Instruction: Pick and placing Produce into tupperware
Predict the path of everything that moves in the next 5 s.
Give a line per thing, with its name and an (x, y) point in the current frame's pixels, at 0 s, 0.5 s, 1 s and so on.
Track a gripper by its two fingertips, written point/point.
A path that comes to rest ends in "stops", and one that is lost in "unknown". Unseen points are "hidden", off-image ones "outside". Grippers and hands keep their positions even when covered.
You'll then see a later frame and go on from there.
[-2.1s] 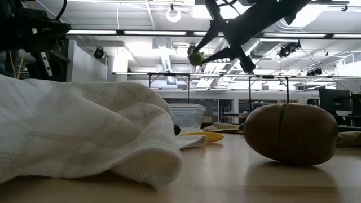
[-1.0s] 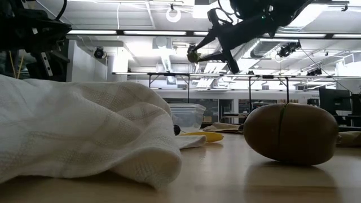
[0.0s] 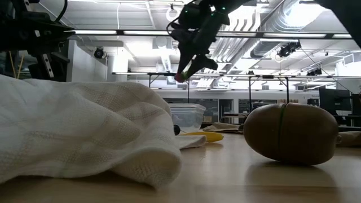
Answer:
red strawberry with green top: (180, 77) (180, 90) (179, 102) (179, 112) hidden hidden hidden hidden hidden hidden hidden
robot's right gripper: (179, 74)/(184, 78) (181, 88)/(186, 91) (178, 106)/(183, 108) (175, 110)/(180, 112) (174, 110)/(181, 112) (151, 58)/(158, 63) (185, 61)/(192, 63) (204, 73)/(211, 74) (236, 86)/(246, 90) (238, 105)/(249, 107) (235, 117)/(245, 118)

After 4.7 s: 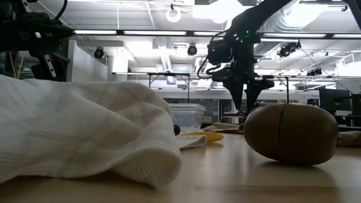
small dark berry: (242, 128) (242, 128) (242, 128) (242, 128) (242, 128) (237, 123) (226, 111) (210, 93) (189, 78) (183, 75) (184, 85)
robot's right gripper: (238, 111)/(248, 112) (236, 122)/(246, 123) (236, 125)/(246, 125) (238, 131)/(248, 131) (239, 131)/(247, 131) (241, 131)/(246, 131) (223, 115)/(228, 116) (208, 94)/(213, 96) (186, 78)/(190, 81) (178, 73)/(182, 76) (179, 86)/(183, 89)

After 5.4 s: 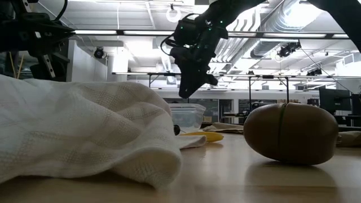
small dark berry: (184, 95) (183, 94) (183, 94) (183, 94) (183, 96) (183, 100) (183, 104) (185, 107) (186, 108) (188, 119) (191, 126)
robot's left gripper: (72, 33)/(72, 32) (72, 33)/(72, 32) (72, 33)/(72, 32) (73, 33)/(73, 33) (73, 33)/(73, 33) (73, 33)/(73, 33) (73, 33)/(73, 33) (73, 33)/(73, 33) (74, 33)/(74, 33) (74, 33)/(74, 33) (82, 18)/(82, 18)
robot's right gripper: (181, 94)/(185, 97) (180, 94)/(184, 97) (180, 94)/(184, 96) (180, 94)/(184, 97) (180, 94)/(184, 97) (179, 94)/(183, 97) (179, 101)/(181, 102) (185, 110)/(188, 111) (183, 110)/(185, 111) (181, 110)/(184, 111) (162, 67)/(166, 71)

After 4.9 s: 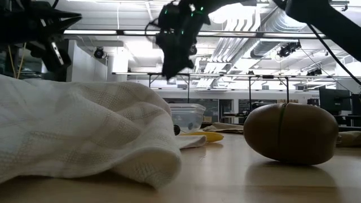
robot's left gripper: (81, 17)/(81, 17) outside outside outside (110, 40)/(110, 40) (84, 80)/(84, 80) (78, 100)/(79, 100) (79, 100)/(88, 101) (81, 104)/(89, 104) (79, 114)/(88, 115) (79, 118)/(87, 119)
robot's right gripper: (163, 76)/(167, 80) (174, 29)/(177, 34) (194, 6)/(197, 12) (223, 1)/(226, 14) (237, 4)/(238, 16) (226, 23)/(229, 31) (223, 31)/(226, 38) (223, 32)/(225, 39) (222, 35)/(225, 42) stops

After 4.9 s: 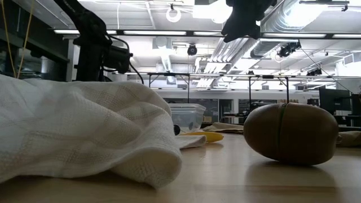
robot's left gripper: (79, 118)/(87, 119) (81, 118)/(89, 119) (79, 119)/(88, 120) (77, 125)/(85, 126) (79, 125)/(87, 126) (81, 126)/(89, 126) (83, 126)/(87, 126) (84, 125)/(87, 125) (87, 118)/(90, 117) (100, 105)/(103, 104) (132, 85)/(134, 82)

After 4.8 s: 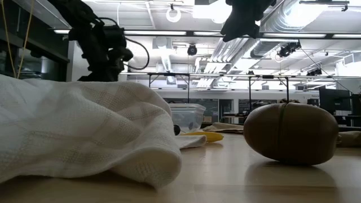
small pinkish-red fruit: hidden (148, 70) (159, 63) (162, 60) (170, 70) (171, 99) (175, 108) (179, 117) (182, 127) stops
robot's left gripper: (116, 96)/(118, 94) (147, 74)/(149, 71) (162, 62)/(164, 59) (163, 60)/(165, 57) (172, 71)/(174, 69) (173, 98)/(175, 97) (177, 102)/(179, 100) (179, 100)/(182, 98) (179, 99)/(183, 95) (171, 70)/(173, 67) (152, 39)/(154, 38)
robot's right gripper: (221, 36)/(223, 42) (221, 36)/(224, 42) (221, 36)/(224, 42) (221, 36)/(223, 42) (223, 29)/(226, 36) (236, 11)/(238, 18) (237, 15)/(240, 22) (238, 16)/(240, 22) (239, 18)/(241, 24) stops

